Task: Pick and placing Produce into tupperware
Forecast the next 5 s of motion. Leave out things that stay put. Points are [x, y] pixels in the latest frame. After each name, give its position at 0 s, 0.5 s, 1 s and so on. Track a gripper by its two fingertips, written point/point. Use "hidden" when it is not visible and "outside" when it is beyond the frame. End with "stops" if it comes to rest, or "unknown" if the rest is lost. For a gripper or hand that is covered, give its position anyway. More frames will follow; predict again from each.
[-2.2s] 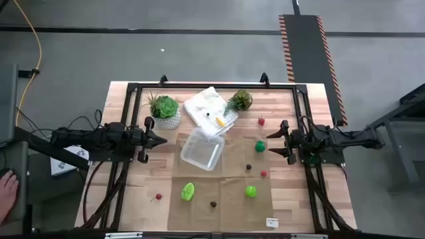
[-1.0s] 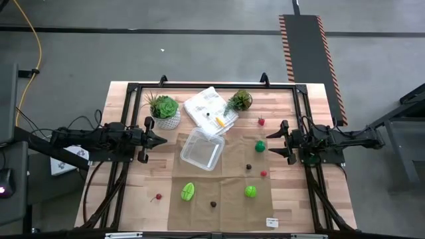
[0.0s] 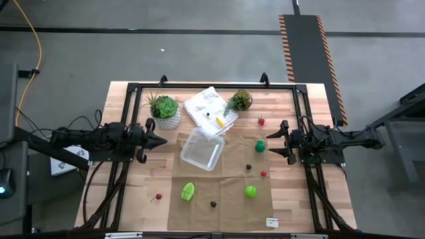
robot's right gripper: [268, 149]/[266, 138] [269, 147]/[266, 139] [269, 126]/[267, 128] [270, 123]/[268, 126] [279, 117]/[275, 117] [279, 122]/[279, 121] [273, 127]/[277, 125] [263, 141]/[270, 140] [258, 144]/[272, 144] [256, 142]/[269, 143] [254, 145]/[267, 146]

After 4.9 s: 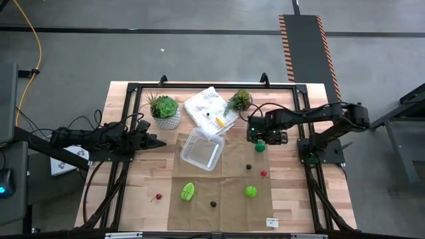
dark green toy pepper: [260, 146] [260, 146] [259, 146] [256, 145] [248, 139] hidden [212, 120] [210, 123] [206, 128] [202, 131] [200, 138]
robot's right gripper: [255, 143]/[268, 144] [252, 148]/[265, 148] [254, 149]/[263, 149] [253, 148]/[262, 148] [242, 142]/[250, 141] [228, 131]/[236, 130] [214, 124]/[220, 120] [212, 134]/[214, 128] [209, 135]/[210, 129] [204, 138]/[206, 131] [202, 145]/[204, 138]

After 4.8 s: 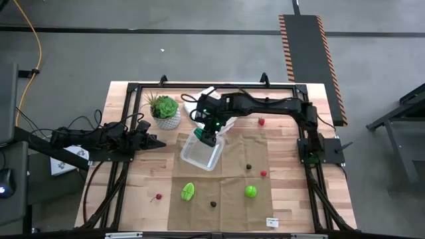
dark green toy pepper: [199, 133] [200, 144] [202, 145] [201, 147] [200, 149] stops
robot's right gripper: [201, 141]/[203, 134] [203, 153]/[205, 146] [204, 153]/[207, 146] [202, 155]/[205, 147] [202, 157]/[205, 149] [201, 157]/[205, 148] [194, 149]/[199, 140] [195, 137]/[201, 128] [209, 122]/[217, 117] [216, 116]/[225, 111] [218, 118]/[225, 112]

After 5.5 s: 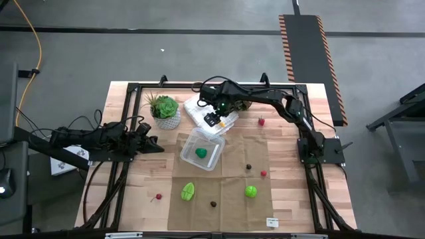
robot's right gripper: [216, 122]/[224, 116] [216, 126]/[223, 120] [217, 125]/[222, 120] [217, 124]/[223, 120] [217, 125]/[223, 121] [218, 125]/[222, 122] [220, 124]/[221, 123] [219, 120]/[220, 120] [209, 111]/[210, 111] [203, 115]/[204, 114] [197, 135]/[197, 133]

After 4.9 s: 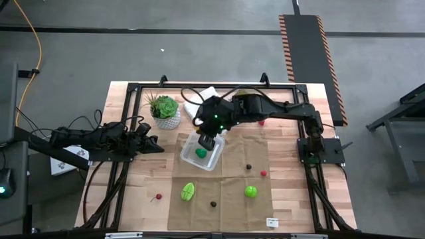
robot's right gripper: [198, 132]/[198, 131] [196, 138]/[196, 136] [200, 139]/[200, 138] [204, 137]/[204, 137] [202, 142]/[202, 142] [202, 148]/[203, 147] [205, 146]/[205, 146] [206, 146]/[207, 145] [205, 146]/[207, 144] [195, 143]/[198, 140] [195, 131]/[197, 129]

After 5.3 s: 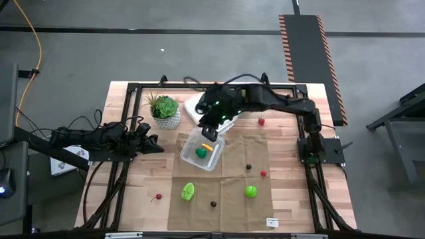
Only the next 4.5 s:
robot's left gripper: [164, 151]/[164, 151] [166, 147]/[166, 147] [158, 129]/[158, 129] [146, 113]/[146, 113] [163, 113]/[163, 113] [183, 120]/[183, 120] [190, 122]/[190, 122] stops
robot's right gripper: [199, 126]/[200, 122] [213, 111]/[213, 107] [241, 91]/[242, 87] [251, 94]/[252, 91] [268, 104]/[270, 102] [268, 108]/[274, 105] [268, 109]/[276, 105] [259, 112]/[267, 108] [260, 119]/[268, 116] [259, 121]/[266, 118]

